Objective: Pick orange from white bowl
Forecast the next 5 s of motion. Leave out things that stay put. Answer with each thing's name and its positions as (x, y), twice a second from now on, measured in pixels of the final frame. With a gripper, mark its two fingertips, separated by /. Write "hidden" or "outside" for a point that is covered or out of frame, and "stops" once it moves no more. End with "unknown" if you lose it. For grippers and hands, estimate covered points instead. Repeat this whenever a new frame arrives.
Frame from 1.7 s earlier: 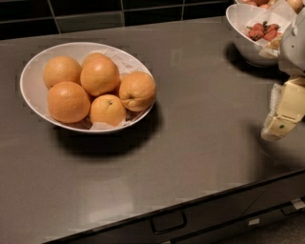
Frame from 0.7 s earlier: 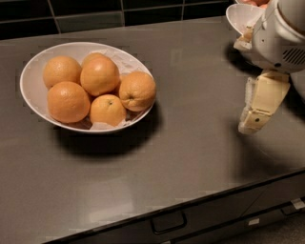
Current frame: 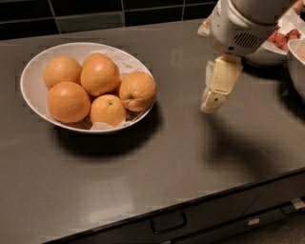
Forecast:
robot gripper: (207, 110)/(200, 32) (191, 107)/(186, 32) (179, 106)/(175, 35) (168, 107)/(165, 39) (161, 109)/(159, 43) (157, 111)/(155, 48) (154, 112)/(151, 52) (150, 112)/(146, 55) (145, 112)/(141, 57) (144, 113)/(139, 60) (142, 114)/(138, 62)

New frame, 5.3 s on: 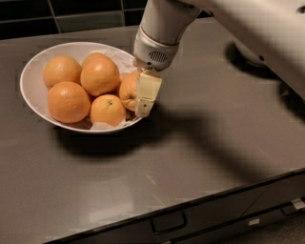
robot gripper: (142, 115)/(136, 64) (140, 116)/(135, 66) (140, 117)/(134, 67) (139, 117)/(134, 70) (137, 113)/(135, 75) (137, 112)/(135, 76) (138, 111)/(136, 74) (140, 107)/(137, 74) (143, 97)/(140, 71) (142, 76)/(139, 67) (142, 73)/(139, 62)

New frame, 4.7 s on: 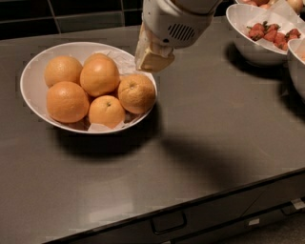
robot gripper: (141, 69)/(139, 66) (142, 75)/(139, 60) (143, 81)/(138, 54) (145, 91)/(139, 40) (149, 108)/(142, 11) (148, 111)/(141, 16) (147, 113)/(140, 23) (147, 115)/(140, 30) (145, 117)/(138, 37) (143, 119)/(136, 45) (143, 122)/(136, 51)

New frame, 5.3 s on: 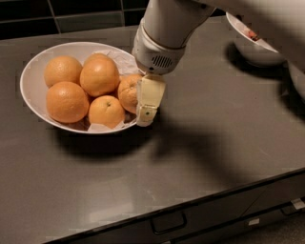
robot gripper: (143, 123)/(137, 55) (143, 125)/(136, 58) (140, 125)/(134, 63) (137, 125)/(132, 69) (136, 124)/(132, 72) (136, 121)/(132, 75) (135, 118)/(133, 79) (135, 118)/(132, 80) (134, 119)/(132, 81) stops

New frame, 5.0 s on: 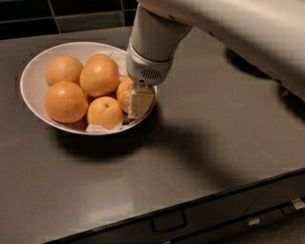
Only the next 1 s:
orange: (135, 96) (136, 92) (137, 79)
robot gripper: (133, 117)/(132, 83) (134, 114)/(133, 78) (135, 104)/(134, 66)

